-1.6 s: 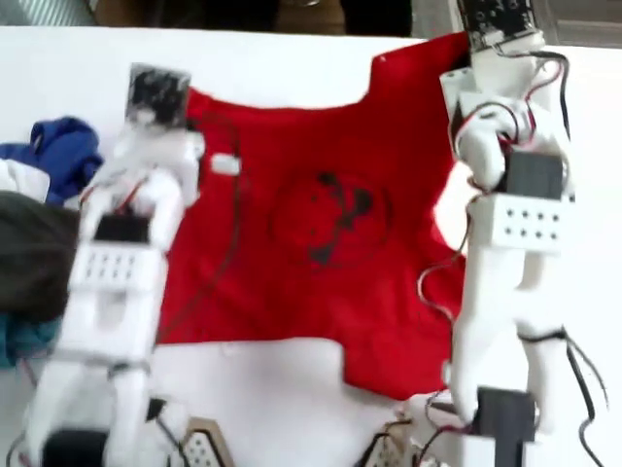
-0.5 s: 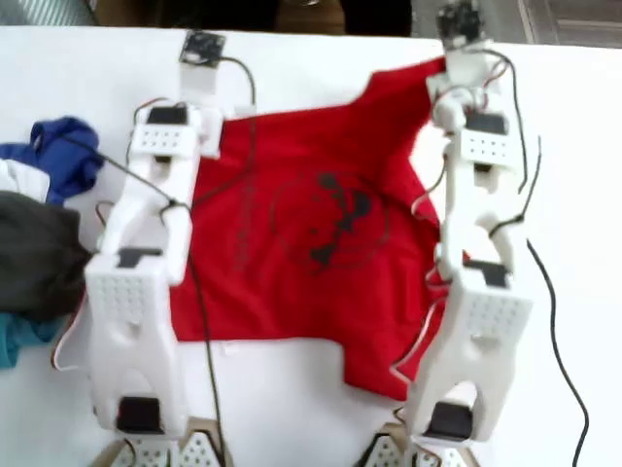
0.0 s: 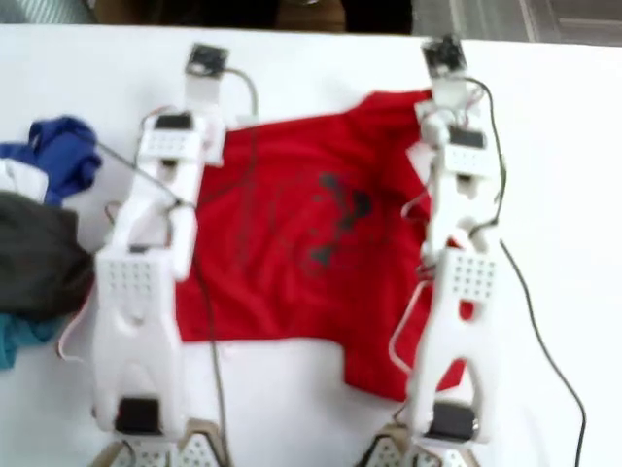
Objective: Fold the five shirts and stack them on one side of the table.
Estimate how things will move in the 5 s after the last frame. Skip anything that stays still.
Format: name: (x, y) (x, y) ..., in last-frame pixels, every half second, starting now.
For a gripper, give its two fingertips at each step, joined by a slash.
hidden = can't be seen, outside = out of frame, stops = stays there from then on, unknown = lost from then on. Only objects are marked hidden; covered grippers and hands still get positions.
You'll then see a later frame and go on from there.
red T-shirt with black print: (328, 235) (328, 233) (327, 232) (326, 233) (327, 233) (324, 245) (320, 258) (320, 263) (319, 272) (319, 281) (318, 281)
left gripper: (217, 145)/(207, 143) (216, 136)/(206, 135) (212, 132)/(203, 131) (205, 138)/(195, 137) (204, 152)/(194, 151) (207, 166)/(198, 164) (208, 168)/(198, 166) (210, 174)/(201, 172) (202, 204)/(192, 202) (197, 248)/(187, 245) (193, 242)/(183, 239)
right gripper: (428, 113)/(437, 111) (429, 99)/(439, 98) (434, 97)/(444, 96) (452, 104)/(462, 103) (471, 96)/(481, 95) (453, 130)/(463, 128) (437, 184)/(446, 182) (440, 200)/(450, 197) (443, 240)/(453, 237) (437, 280)/(447, 277) (438, 272)/(448, 268)

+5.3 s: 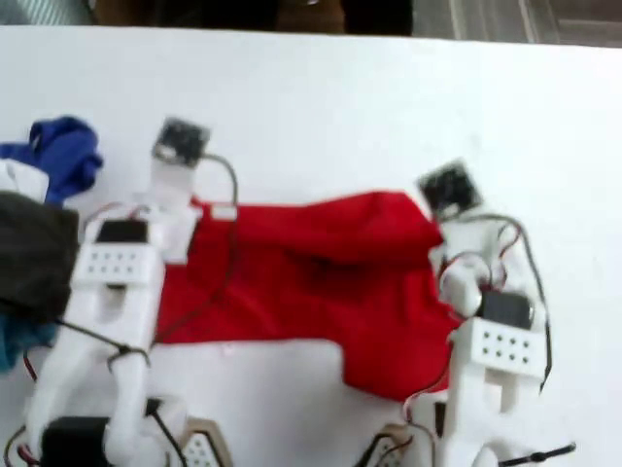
red T-shirt with black print: (317, 280) (319, 254) (323, 243) stops
left gripper: (191, 231)/(181, 228) (205, 162)/(195, 160) (221, 140)/(206, 137) (231, 141)/(206, 136) (236, 153)/(206, 145) (227, 134)/(194, 134) (216, 108)/(179, 117) (214, 126)/(184, 130) (205, 128)/(190, 129) (219, 133)/(198, 132) (227, 141)/(196, 140)
right gripper: (440, 260)/(450, 256) (439, 172)/(449, 169) (428, 131)/(439, 128) (427, 118)/(442, 115) (403, 134)/(426, 128) (395, 161)/(420, 152) (392, 188)/(417, 177) (392, 188)/(417, 177) (395, 182)/(420, 172) (406, 173)/(431, 166) (413, 173)/(438, 166)

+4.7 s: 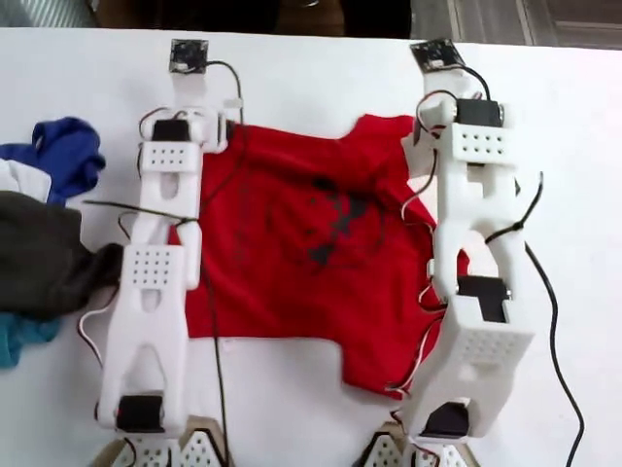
red T-shirt with black print: (322, 241) (321, 243) (321, 245) (321, 245) (321, 245) (321, 245) (321, 244) (321, 243) (321, 240) (322, 230) (323, 219)
left gripper: (231, 139)/(202, 137) (224, 142)/(192, 143) (218, 144)/(184, 147) (219, 144)/(187, 147) (216, 147)/(199, 146) (210, 146)/(196, 146) (204, 146)/(194, 146) (203, 146)/(193, 146) (203, 145)/(193, 145) (198, 126)/(188, 126) (193, 107)/(183, 108)
right gripper: (413, 173)/(437, 166) (414, 173)/(438, 166) (414, 173)/(438, 166) (414, 173)/(438, 166) (412, 171)/(436, 165) (400, 159)/(423, 155) (389, 146)/(411, 146) (393, 143)/(408, 143) (407, 133)/(417, 133) (427, 108)/(437, 108) (439, 84)/(449, 84)

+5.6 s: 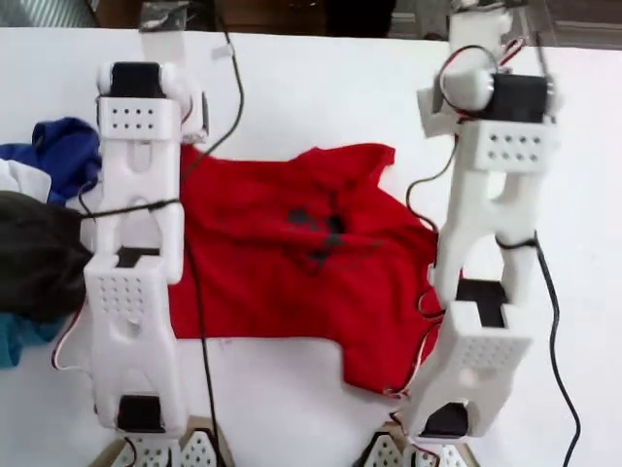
red T-shirt with black print: (315, 254) (315, 255) (315, 255) (315, 255) (315, 255) (316, 255) (317, 246) (322, 227) (329, 225) (335, 227) (330, 239)
left gripper: (199, 144)/(190, 145) (195, 163)/(185, 163) (194, 166)/(185, 165) (194, 165)/(185, 164) (194, 165)/(185, 164) (194, 163)/(185, 162) (204, 148)/(194, 147) (217, 111)/(207, 111) (225, 116)/(215, 115) (232, 133)/(222, 130) (225, 142)/(216, 139)
right gripper: (433, 131)/(443, 130) (376, 151)/(396, 154) (370, 151)/(391, 160) (356, 145)/(377, 157) (359, 152)/(370, 159) (369, 160)/(379, 163) (383, 123)/(393, 124) (409, 83)/(419, 82) (442, 80)/(452, 79) (476, 86)/(486, 84) (463, 124)/(473, 122)

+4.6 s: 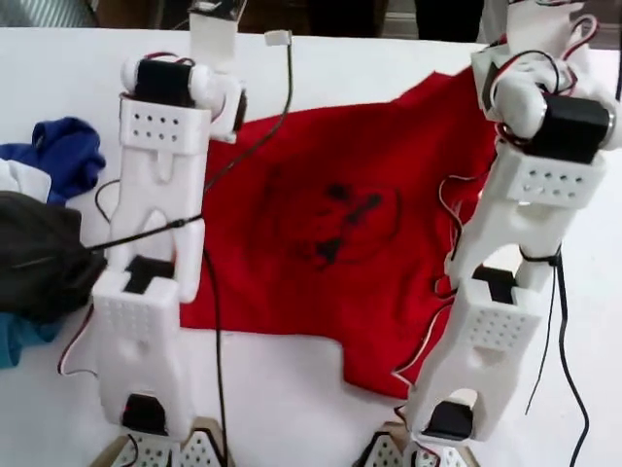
red T-shirt with black print: (336, 228) (329, 242) (324, 271) (324, 281) (325, 284) (325, 285) (325, 286) (325, 287) (326, 286) (326, 285) (322, 275)
left gripper: (233, 136)/(224, 133) (224, 143)/(214, 141) (208, 189)/(198, 186) (202, 254)/(192, 251) (201, 295)/(191, 291) (206, 308)/(191, 301) (217, 303)/(190, 291) (225, 293)/(189, 277) (222, 260)/(194, 249) (220, 227)/(199, 221) (213, 205)/(199, 202)
right gripper: (483, 88)/(493, 86) (458, 133)/(468, 131) (451, 236)/(460, 233) (442, 298)/(452, 294) (436, 331)/(446, 326) (434, 343)/(446, 338) (434, 341)/(450, 333) (436, 331)/(454, 322) (443, 295)/(461, 288) (449, 260)/(469, 254) (471, 238)/(492, 235)

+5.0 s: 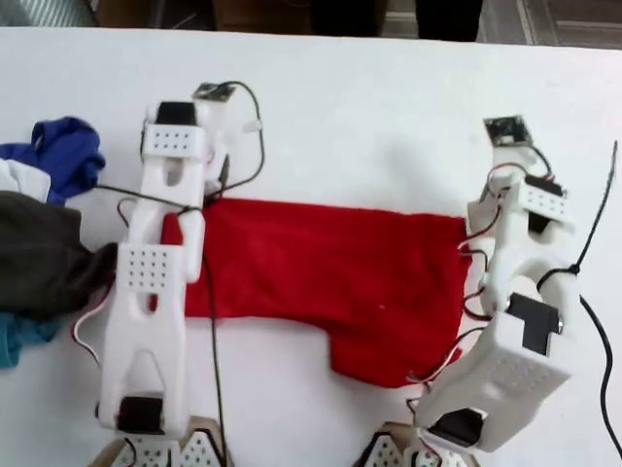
left gripper: (213, 205)/(199, 202) (211, 194)/(196, 192) (201, 237)/(187, 233) (196, 250)/(183, 245) (191, 263)/(179, 258) (189, 268)/(177, 263) stops
right gripper: (471, 238)/(492, 235) (468, 220)/(491, 215) (407, 305)/(428, 293) (394, 323)/(413, 309) (380, 341)/(399, 326) (368, 367)/(385, 350) (369, 370)/(384, 356) (392, 361)/(401, 355) (406, 329)/(415, 324) (421, 297)/(430, 294) (430, 278)/(439, 275)

